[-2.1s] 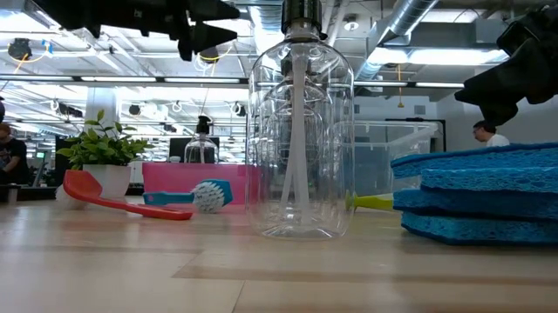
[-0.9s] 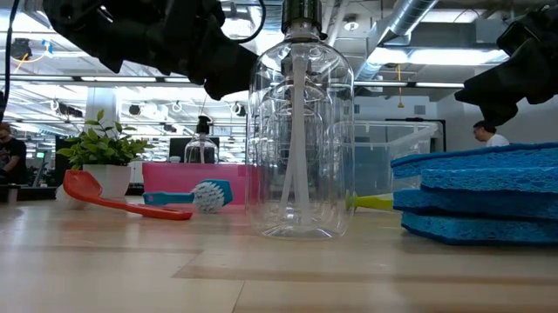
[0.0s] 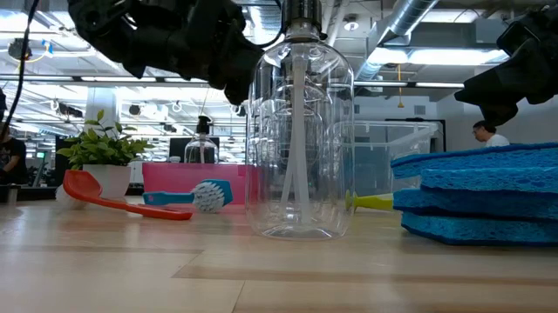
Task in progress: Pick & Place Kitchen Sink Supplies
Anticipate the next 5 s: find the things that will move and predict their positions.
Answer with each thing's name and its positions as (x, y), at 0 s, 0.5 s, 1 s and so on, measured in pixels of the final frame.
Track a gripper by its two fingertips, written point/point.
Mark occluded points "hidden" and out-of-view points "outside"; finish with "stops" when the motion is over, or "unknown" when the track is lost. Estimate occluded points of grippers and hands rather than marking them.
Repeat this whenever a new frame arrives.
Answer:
robot's left gripper: (289, 84)/(286, 67) (308, 86)/(306, 67) (310, 89)/(309, 71) (309, 87)/(309, 77) (309, 87)/(308, 77) (307, 77)/(307, 67) (302, 44)/(301, 35) (298, 28)/(297, 22) (293, 62)/(291, 48) (287, 81)/(283, 67) (286, 90)/(282, 78)

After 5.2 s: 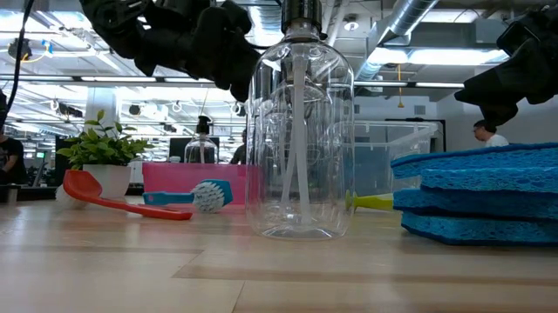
clear soap dispenser bottle: (284, 146) (284, 146) (284, 146) (284, 146) (283, 140) (276, 113) (257, 101) (237, 90) (228, 105) (231, 139) (235, 151)
robot's left gripper: (290, 86)/(286, 74) (295, 87)/(291, 74) (298, 88)/(296, 75) (298, 85)/(296, 78) (297, 82)/(296, 76) (285, 22)/(284, 14) outside (228, 24)/(233, 21) (231, 78)/(237, 76) (236, 106)/(243, 104) (235, 109)/(242, 108)

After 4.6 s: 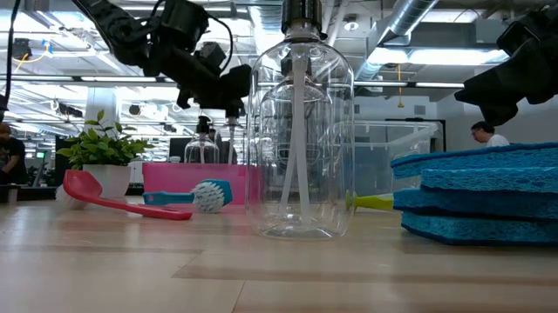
robot's left gripper: (236, 108)/(243, 107) (235, 109)/(242, 108) (237, 109)/(248, 107) (237, 96)/(250, 94) (245, 33)/(251, 21) outside outside (245, 29)/(232, 7) (261, 76)/(250, 57) (285, 72)/(273, 47) (290, 67)/(280, 40)

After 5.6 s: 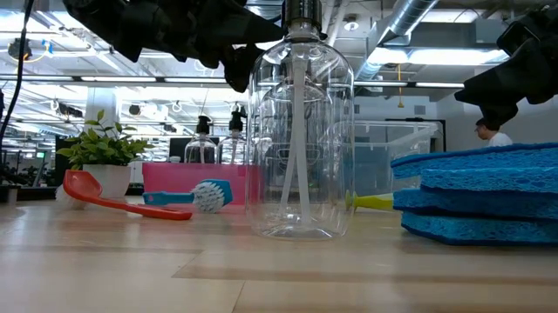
clear soap dispenser bottle: (296, 139) (296, 139) (296, 139) (296, 139) (298, 128) (293, 123) (275, 152) (267, 171) (268, 178) (275, 180) (277, 180)
clear soap dispenser bottle: (301, 120) (301, 120) (301, 120) (301, 120) (301, 120) (297, 121) (285, 125) (281, 126) stops
blue dish brush: (192, 197) (192, 197) (192, 197) (192, 197) (192, 197) (192, 197) (192, 197) (185, 196) (180, 196) stops
robot's left gripper: (292, 63)/(281, 35) (305, 68)/(293, 38) (324, 67)/(314, 34) (325, 60)/(318, 34) (324, 52)/(320, 37) outside outside (279, 7)/(278, 2) (251, 94)/(245, 81) (206, 121)/(194, 109) (210, 152)/(199, 143)

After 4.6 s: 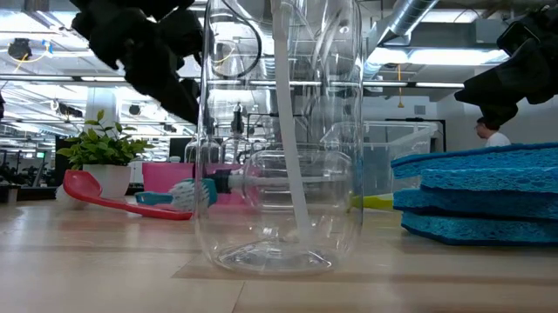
robot's left gripper: (204, 130)/(192, 121) (216, 154)/(205, 145) (221, 149)/(211, 141) (218, 75)/(212, 59) (212, 42)/(214, 24) (212, 41)/(215, 19) outside outside outside outside outside
robot's right gripper: (464, 91)/(456, 99) (464, 91)/(456, 99) (464, 91)/(456, 99) (463, 90)/(455, 99) (455, 8)/(447, 24) outside/(449, 6) outside outside/(333, 9) (314, 26)/(316, 41) (305, 79)/(308, 101) (302, 108)/(309, 126)

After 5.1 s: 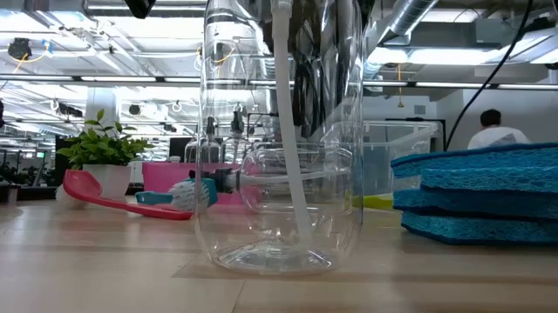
clear soap dispenser bottle: (276, 179) (274, 179) (272, 179) (271, 179) (271, 179) (270, 179) (271, 179) (274, 179) (275, 176) (264, 151) (263, 101)
robot's right gripper: (302, 109)/(308, 127) (296, 143)/(304, 153) (295, 165)/(300, 172) (294, 166)/(299, 173) (294, 166)/(299, 174) (297, 175)/(301, 185) (303, 209)/(306, 211) (305, 198)/(308, 202) (315, 181)/(313, 187) (302, 157)/(300, 167) (293, 107)/(294, 126)

